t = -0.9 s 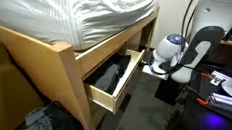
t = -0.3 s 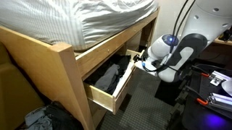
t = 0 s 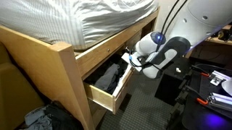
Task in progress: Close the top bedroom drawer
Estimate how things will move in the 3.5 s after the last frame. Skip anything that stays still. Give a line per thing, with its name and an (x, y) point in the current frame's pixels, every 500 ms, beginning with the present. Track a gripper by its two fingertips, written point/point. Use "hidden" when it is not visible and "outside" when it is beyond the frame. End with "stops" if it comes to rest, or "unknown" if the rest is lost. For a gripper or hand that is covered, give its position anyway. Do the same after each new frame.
gripper: (132, 61)/(123, 54) (134, 66)/(125, 58) (129, 71)/(120, 64) (130, 73)/(120, 65) (131, 78)/(119, 71) (141, 86)/(127, 83) (151, 89)/(136, 90) (152, 88)/(139, 89)

